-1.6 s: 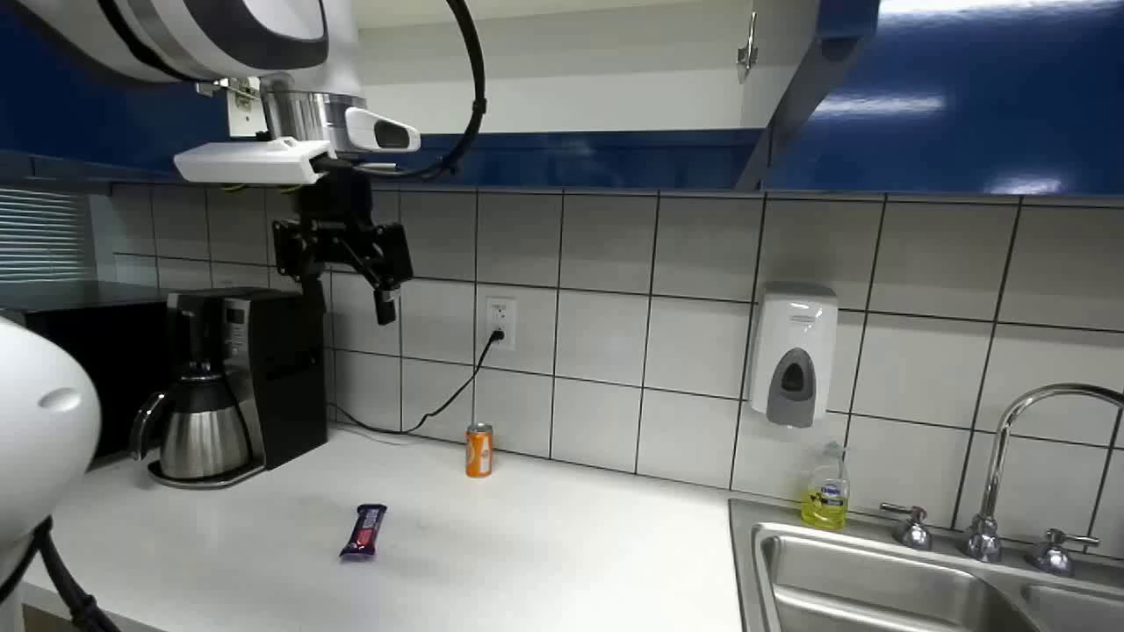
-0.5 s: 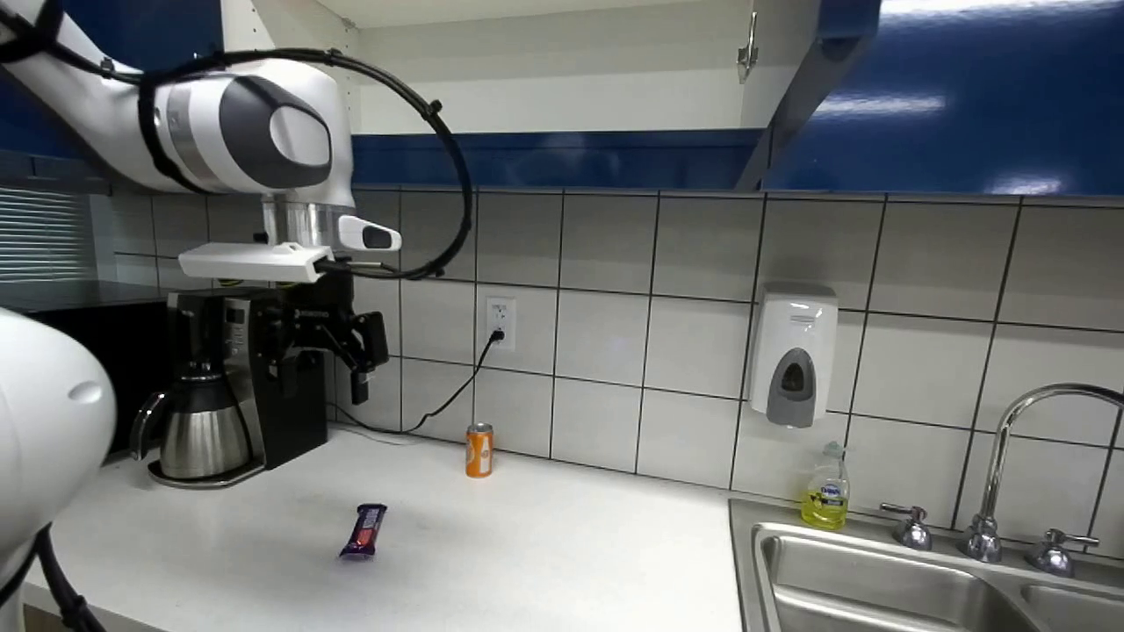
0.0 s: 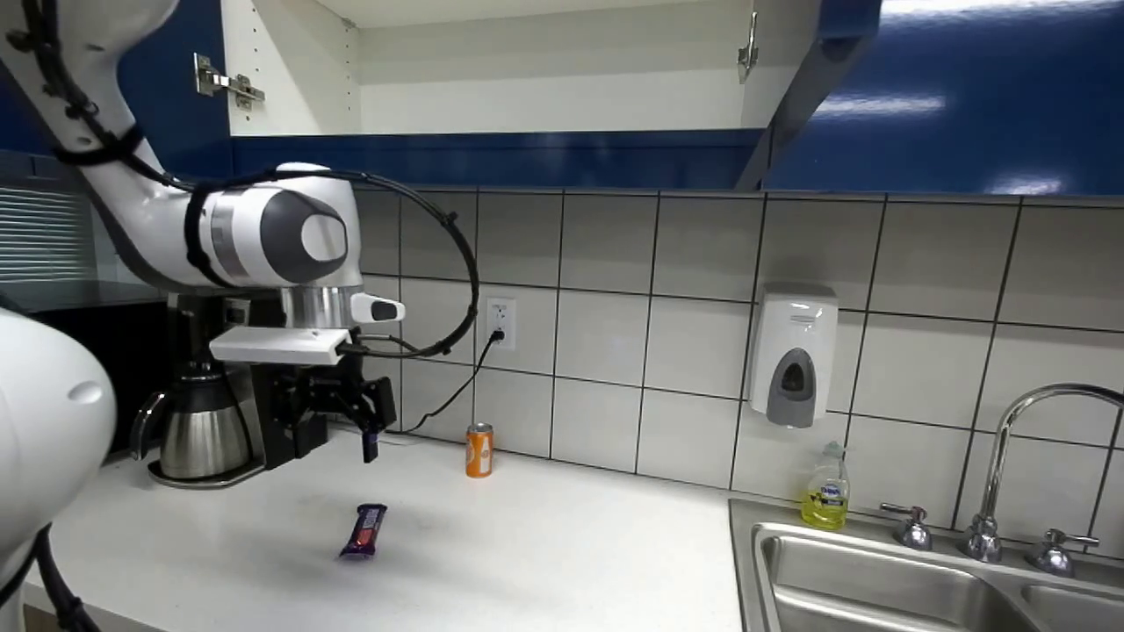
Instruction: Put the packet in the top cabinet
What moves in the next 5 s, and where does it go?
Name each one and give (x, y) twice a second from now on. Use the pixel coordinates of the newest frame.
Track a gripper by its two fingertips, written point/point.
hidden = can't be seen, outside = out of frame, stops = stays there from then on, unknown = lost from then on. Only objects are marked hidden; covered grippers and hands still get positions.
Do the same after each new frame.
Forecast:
purple snack packet: (364, 532) (364, 532) (364, 532) (364, 532) (364, 532) (364, 532) (364, 532) (360, 532) (360, 532) (357, 502) (354, 462)
gripper: (371, 458)/(305, 457) (387, 489)/(327, 489) (397, 492)/(343, 494) (389, 512)/(337, 515) (384, 528)/(333, 530) (386, 531)/(337, 532) (387, 531)/(339, 530) (379, 530)/(348, 530) (374, 530)/(353, 530) (379, 505)/(358, 505) (372, 463)/(348, 464)

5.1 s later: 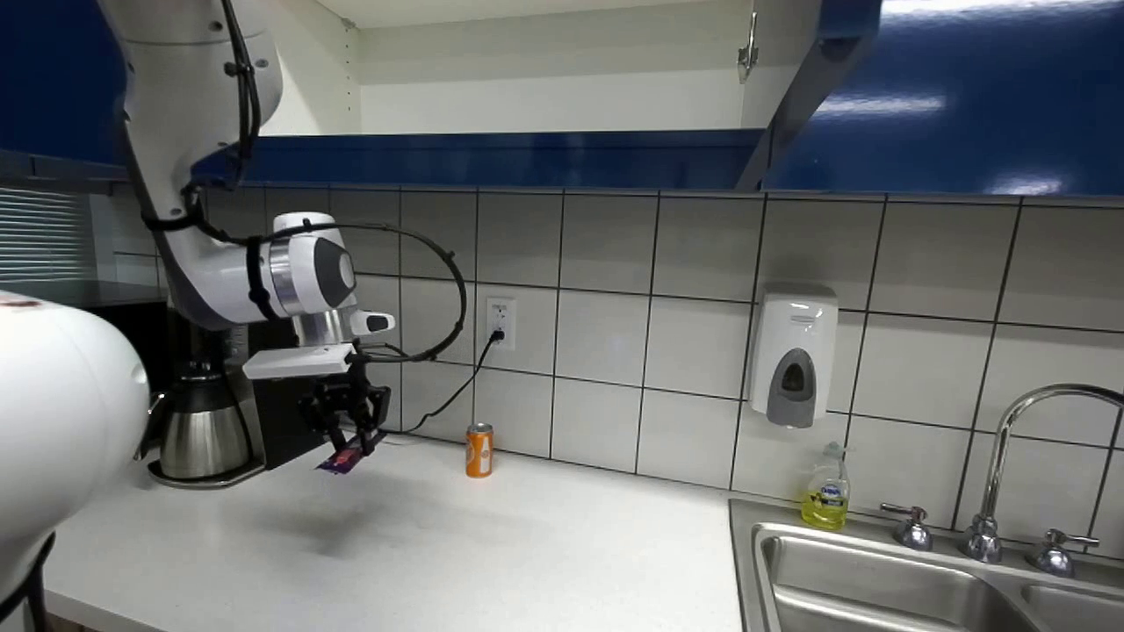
purple snack packet: (353, 451) (335, 412) (332, 307) (339, 165) (358, 47) (391, 27) (407, 57) (422, 85) (432, 102) (442, 118) (438, 123)
gripper: (368, 452)/(344, 454) (352, 419)/(325, 422) (357, 325)/(331, 328) (360, 153)/(335, 157) (378, 38)/(353, 44) (412, 28)/(389, 34) (428, 55)/(406, 61) (441, 90)/(421, 95) (452, 107)/(433, 111) (460, 122)/(441, 126) (463, 135)/(444, 139)

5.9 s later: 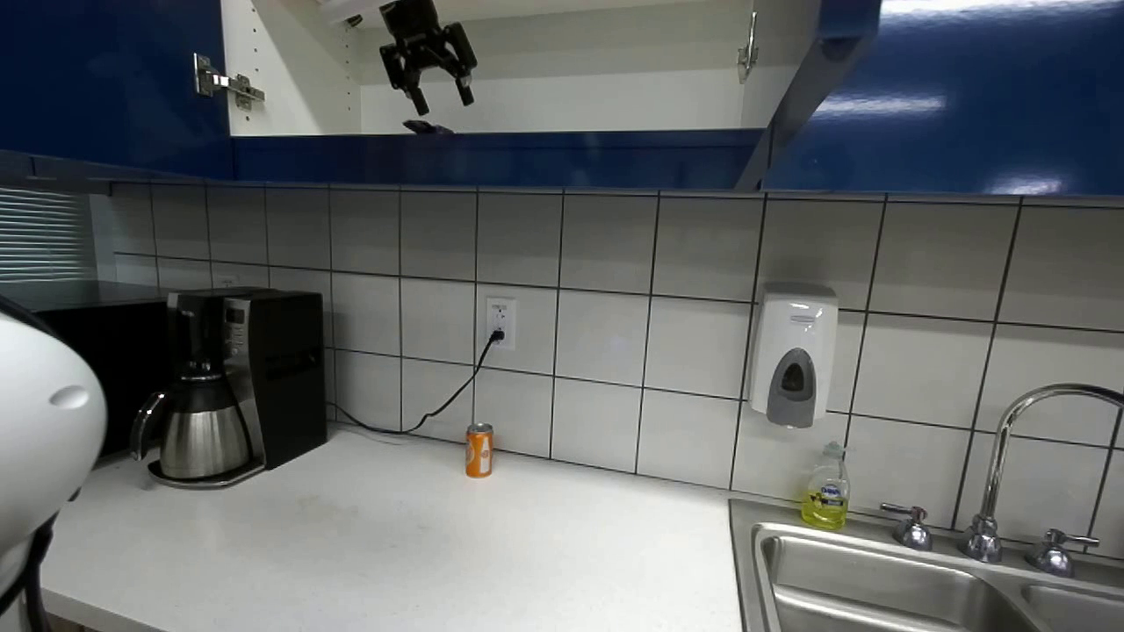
gripper: (470, 104)/(427, 114) (453, 69)/(408, 82) (423, 37)/(374, 51) (392, 50)/(340, 64) (378, 105)/(325, 115) (373, 143)/(318, 151) (370, 176)/(313, 183) (370, 222)/(311, 228) (368, 258)/(308, 262) (376, 299)/(317, 299) (376, 342)/(317, 340)

